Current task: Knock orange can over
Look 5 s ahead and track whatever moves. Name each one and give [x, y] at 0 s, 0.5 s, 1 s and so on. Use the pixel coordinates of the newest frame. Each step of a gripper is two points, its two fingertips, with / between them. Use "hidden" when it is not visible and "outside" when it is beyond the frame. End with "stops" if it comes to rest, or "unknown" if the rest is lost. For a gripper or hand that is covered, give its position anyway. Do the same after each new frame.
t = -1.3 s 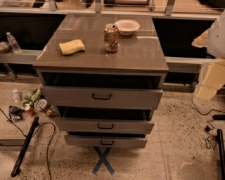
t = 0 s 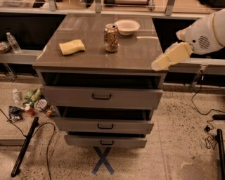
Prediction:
orange can: [111, 38] [111, 38] [111, 38] [111, 38] [111, 38] [111, 38] [111, 38] [111, 38] [110, 37] [112, 26] [115, 24]
robot gripper: [153, 67]/[177, 34] [139, 55]/[167, 29] [134, 52]/[163, 28] [127, 51]/[156, 30] [119, 50]/[145, 33] [113, 47]/[135, 33] [106, 45]/[124, 32] [102, 43]/[115, 32] [105, 41]/[109, 34] [107, 31]/[110, 24] [110, 31]/[113, 24]

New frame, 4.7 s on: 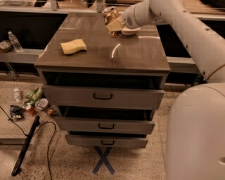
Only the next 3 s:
orange can: [112, 22] [117, 29] [122, 43] [123, 43] [124, 43] [123, 44] [121, 48]
robot gripper: [107, 27]/[110, 21] [112, 35]/[115, 28] [120, 49]/[123, 41] [119, 53]/[123, 40] [118, 58]/[123, 40] [117, 60]/[123, 39] [117, 60]/[123, 39]

